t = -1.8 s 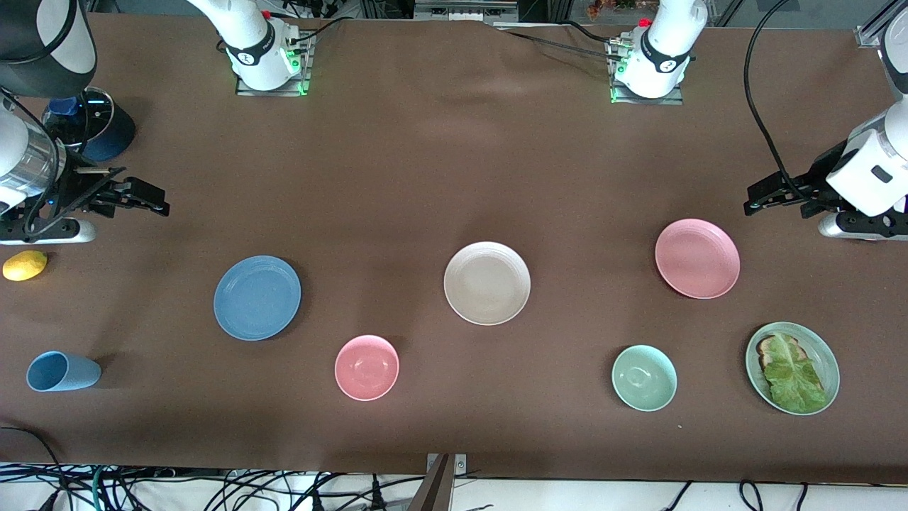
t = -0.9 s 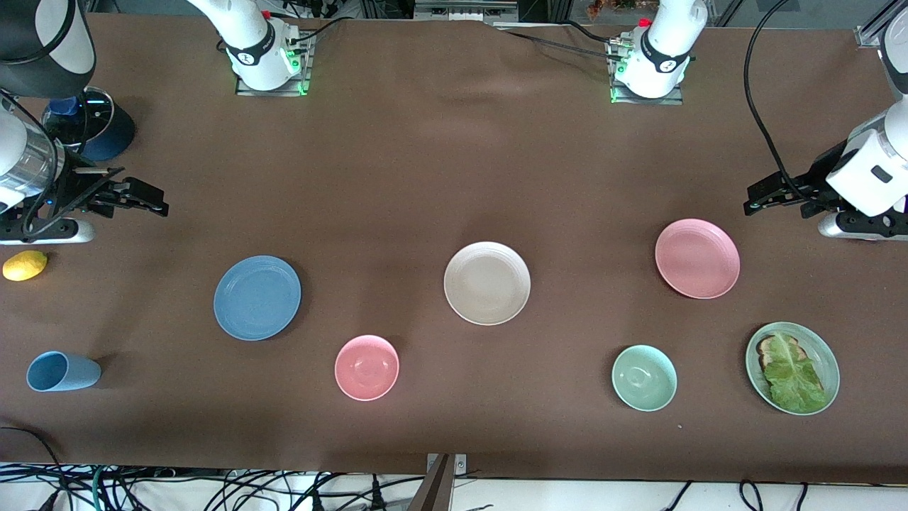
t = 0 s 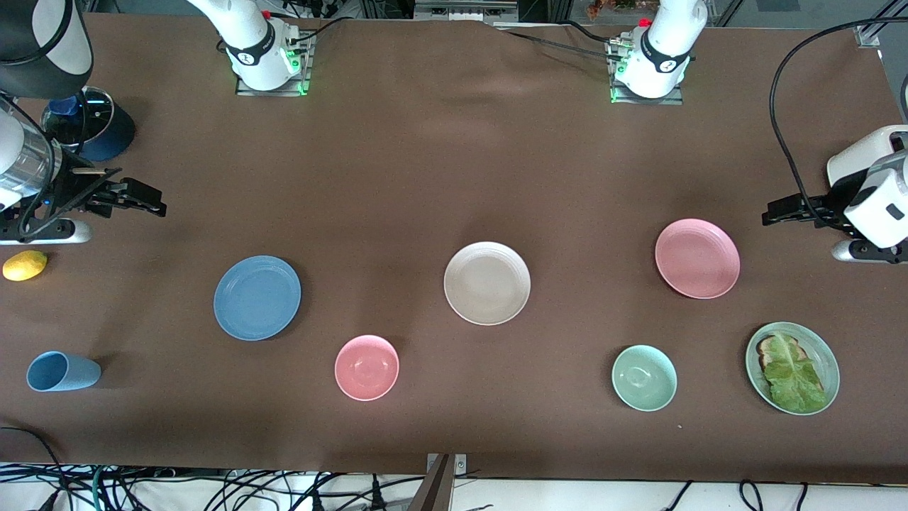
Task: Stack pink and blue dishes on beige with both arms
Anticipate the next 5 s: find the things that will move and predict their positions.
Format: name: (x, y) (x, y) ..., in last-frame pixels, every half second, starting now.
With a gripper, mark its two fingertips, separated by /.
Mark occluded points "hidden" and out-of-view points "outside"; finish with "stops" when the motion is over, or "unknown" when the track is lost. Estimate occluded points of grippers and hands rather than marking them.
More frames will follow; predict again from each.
robot's left gripper: (764, 219)/(813, 221) (788, 233)/(832, 239) (784, 238)/(820, 247) (777, 249)/(807, 259) (762, 254)/(791, 262) (753, 260)/(780, 266) (738, 270)/(764, 275) (720, 270)/(746, 275) (724, 262)/(751, 269) (721, 257)/(745, 262) (724, 260)/(736, 263)

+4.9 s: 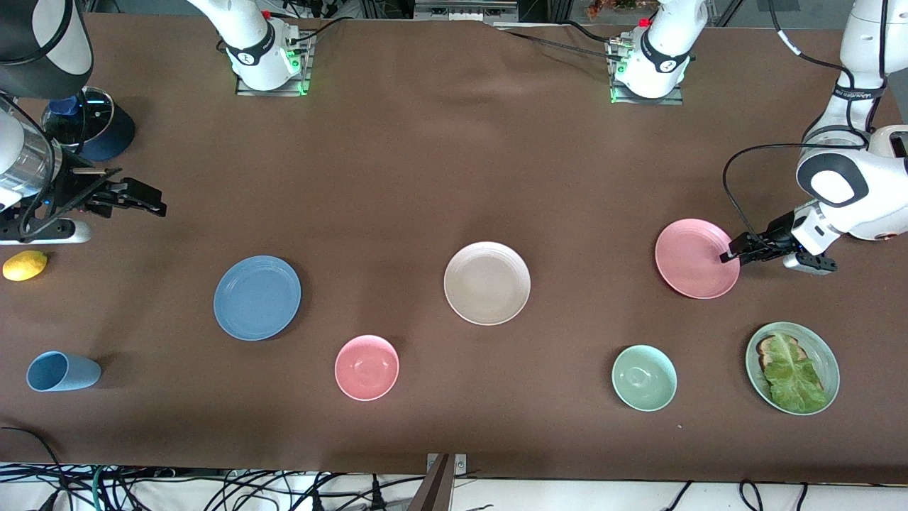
pink plate: (697, 258) (691, 258) (690, 258) (697, 262) (684, 267) (664, 270) (630, 271) (593, 274) (557, 279) (518, 286) (502, 291)
robot's left gripper: (723, 260)/(738, 263) (729, 262)/(730, 262) (728, 262)/(729, 262) (738, 267)/(739, 267) (726, 272)/(727, 272) (718, 274)/(720, 274) (675, 272)/(677, 272) (634, 271)/(635, 271) (601, 272)/(603, 272) (561, 275)/(563, 275) (540, 279)/(542, 278)

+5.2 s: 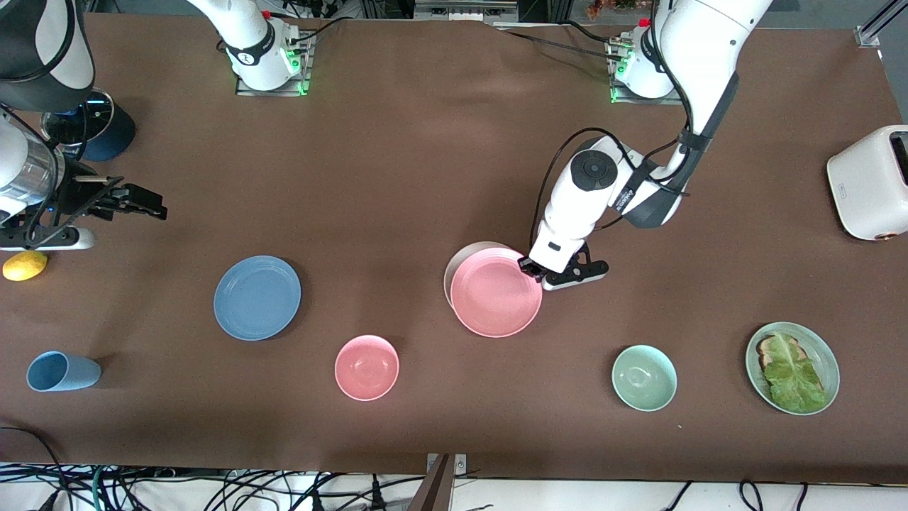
robot's left gripper: (537, 278)/(539, 278) (531, 277)/(533, 276) (531, 279)/(533, 279) (528, 280)/(533, 279) (526, 285)/(543, 281) (580, 296)/(600, 295) (650, 288)/(672, 289) (718, 265)/(743, 268) (747, 248)/(801, 255) (769, 234)/(827, 239) (776, 232)/(834, 236)
robot's right gripper: (114, 215)/(163, 214) (114, 215)/(163, 212) (111, 214)/(160, 212) (112, 214)/(160, 212) (116, 215)/(165, 212) (117, 217)/(165, 213) (121, 223)/(168, 218) (149, 254)/(192, 249) (181, 281)/(219, 278) (186, 287)/(223, 285) (194, 293)/(229, 291)

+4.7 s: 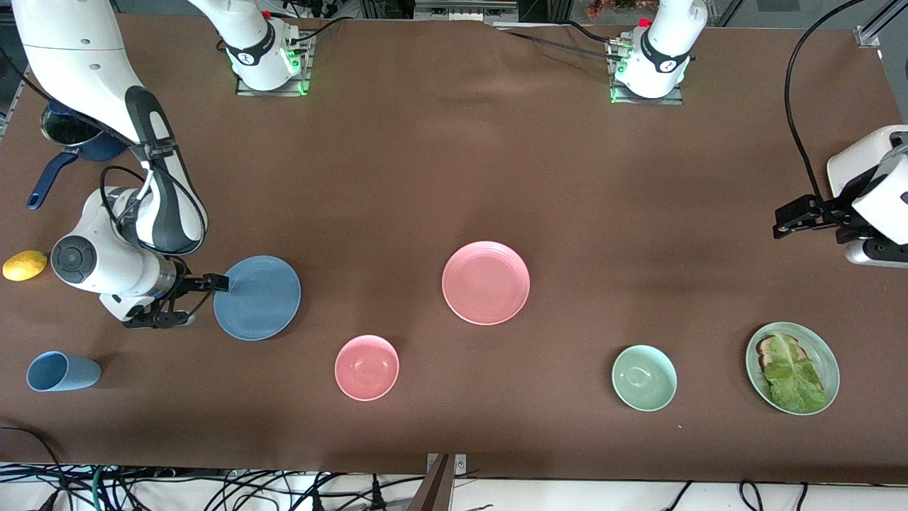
blue plate: (257, 298) (256, 298) (254, 297) (254, 298) (267, 298) (346, 291) (425, 284) (466, 281) (476, 280) (485, 280) (485, 280)
robot's right gripper: (188, 289)/(225, 286) (196, 293)/(230, 291) (206, 293)/(226, 292) (214, 296)/(216, 296) (208, 300)/(209, 300) (264, 296)/(265, 296) (377, 282)/(379, 282) (430, 264)/(431, 264) (440, 261)/(442, 261) (436, 264)/(450, 266) (377, 282)/(417, 290)

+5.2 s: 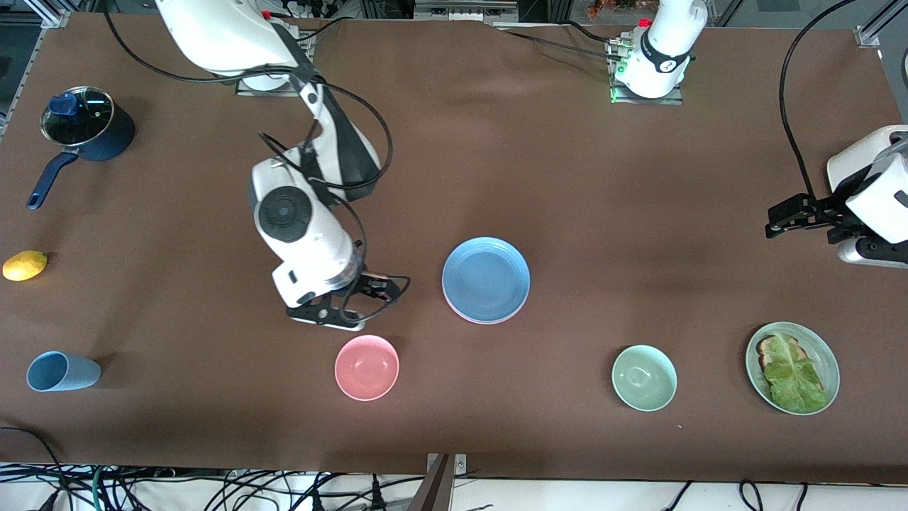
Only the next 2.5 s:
robot's right gripper: (344, 290)/(385, 298) (242, 260)/(290, 266) (149, 207)/(198, 209) (120, 195)/(170, 196) (110, 195)/(163, 196) (107, 195)/(160, 196)

